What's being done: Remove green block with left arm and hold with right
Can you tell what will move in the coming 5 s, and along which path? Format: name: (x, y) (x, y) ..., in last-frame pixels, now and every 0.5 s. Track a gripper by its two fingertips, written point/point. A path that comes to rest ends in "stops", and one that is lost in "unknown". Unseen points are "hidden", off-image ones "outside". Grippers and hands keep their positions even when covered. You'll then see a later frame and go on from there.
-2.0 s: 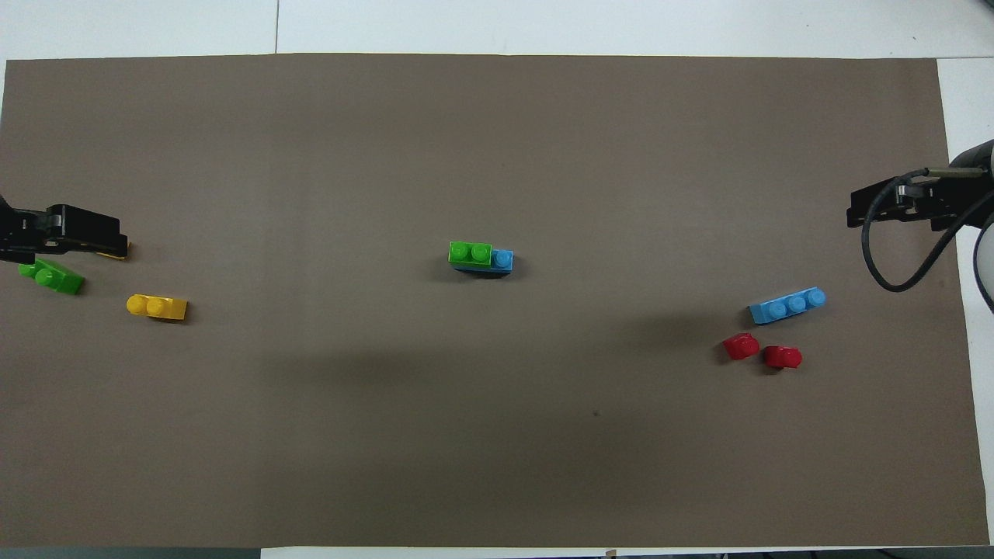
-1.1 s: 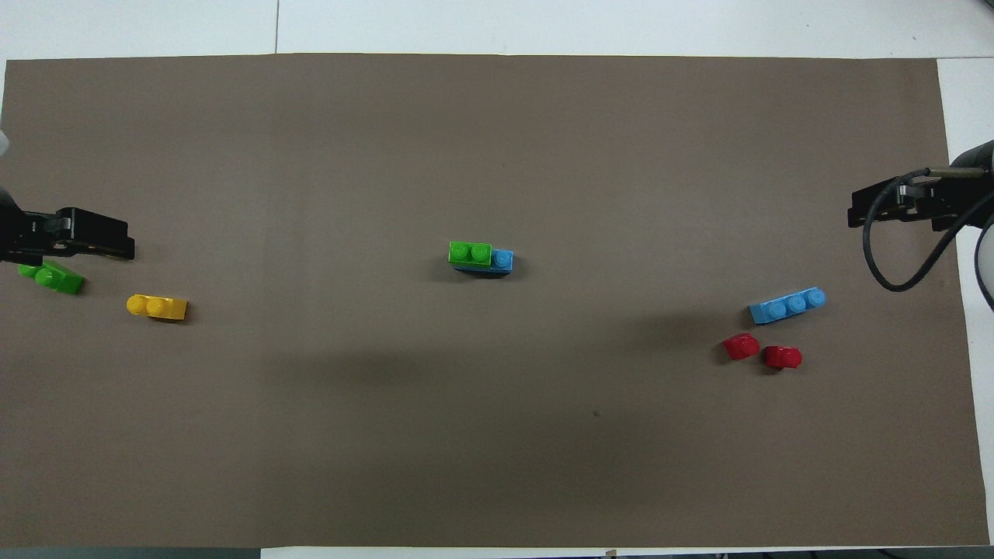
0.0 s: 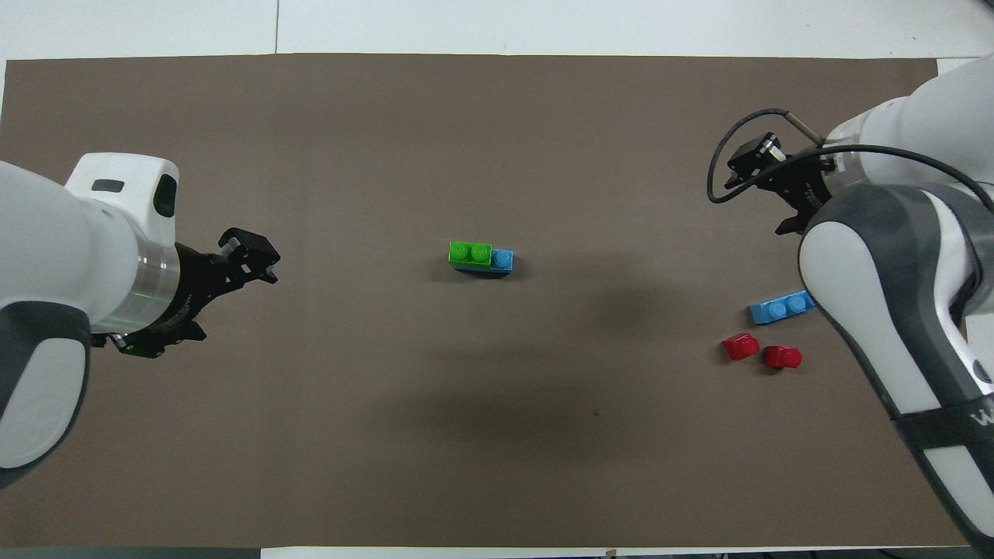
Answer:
robot's left gripper: (262, 274)/(195, 325) (329, 261)/(300, 334) (382, 245)/(379, 315) (410, 223)/(411, 288) (433, 219)/(435, 281) (450, 223)/(454, 281) (451, 227)/(456, 283) (455, 224)/(460, 281) stops
robot's right gripper: (783, 224)/(735, 183) (683, 248)/(658, 195) (630, 268)/(612, 215) (587, 269)/(574, 216) (540, 274)/(531, 222) (526, 283)/(524, 232) (513, 277)/(514, 227) (510, 279)/(512, 230) (511, 277)/(512, 230) (508, 271)/(509, 237) (503, 265)/(504, 246)

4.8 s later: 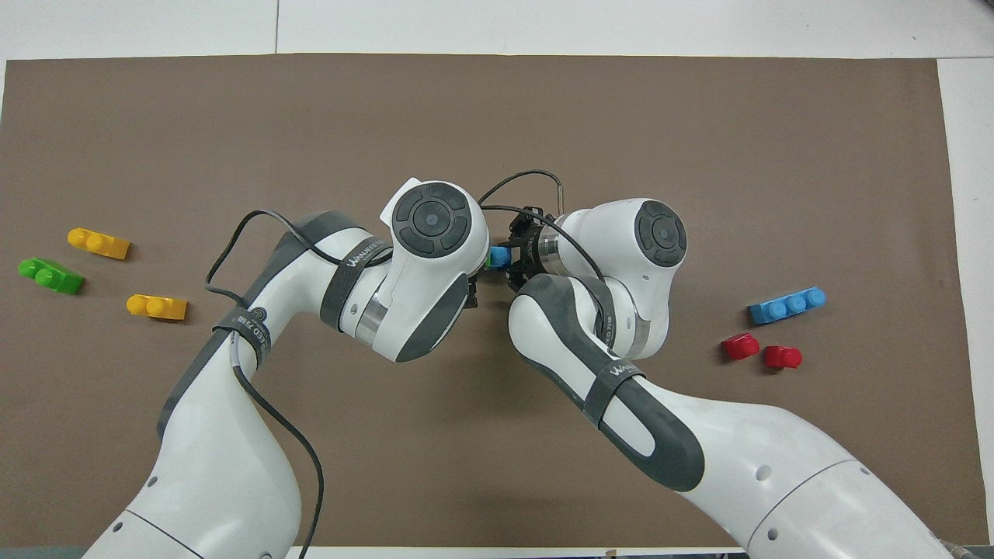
green toy brick: hidden hidden hidden (464, 245) (391, 222) (304, 207) (229, 212) (197, 222) stops
long blue toy brick: (481, 258) (481, 258) (481, 256) (480, 252) (483, 239) (590, 200) (688, 198) (724, 230) (728, 248) (721, 255) (718, 258)
robot's left gripper: (461, 228)/(467, 284) (460, 230)/(465, 281) (461, 242)/(462, 262) (456, 233)/(458, 254) (383, 202)/(386, 226) (282, 188)/(279, 211) (218, 196)/(209, 217) (188, 209)/(178, 228) (187, 207)/(178, 225) (189, 207)/(180, 224) (193, 196)/(168, 236)
robot's right gripper: (503, 265)/(504, 246) (503, 265)/(504, 246) (503, 264)/(504, 245) (503, 260)/(503, 240) (503, 258)/(504, 238) (595, 200)/(594, 178) (734, 201)/(732, 178) (741, 242)/(738, 222) (751, 257)/(748, 238) (734, 262)/(732, 242) (739, 272)/(734, 235)

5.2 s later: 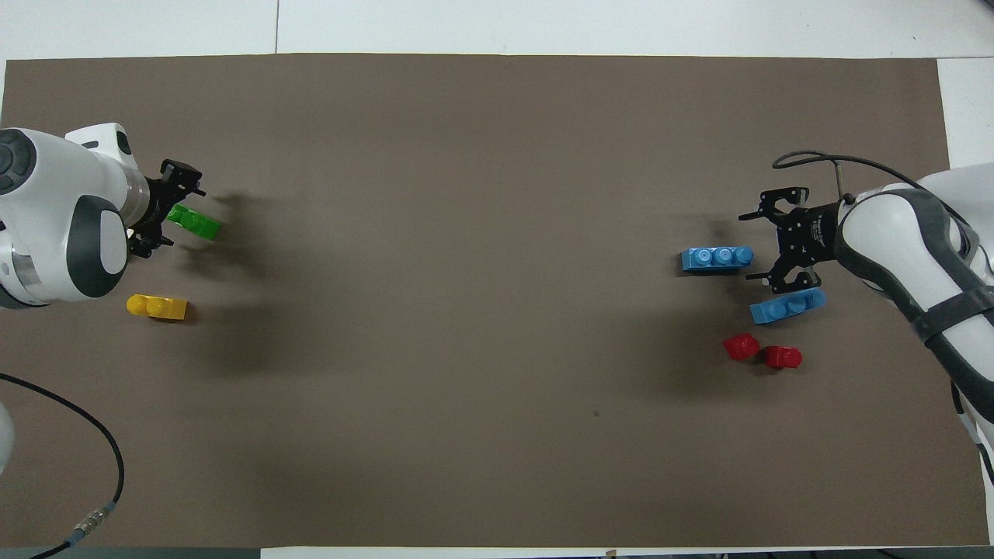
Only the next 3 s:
robot's left gripper: (195, 190)/(166, 236) (177, 181)/(136, 224) (153, 200)/(91, 228) (137, 233)/(60, 247) (117, 257)/(31, 270) (117, 268)/(34, 276) (122, 273)/(39, 280)
robot's right gripper: (749, 272)/(742, 218) (797, 265)/(776, 208) (870, 269)/(818, 225) (928, 286)/(856, 269) (968, 277)/(883, 267) (974, 271)/(888, 263) (975, 256)/(889, 248)

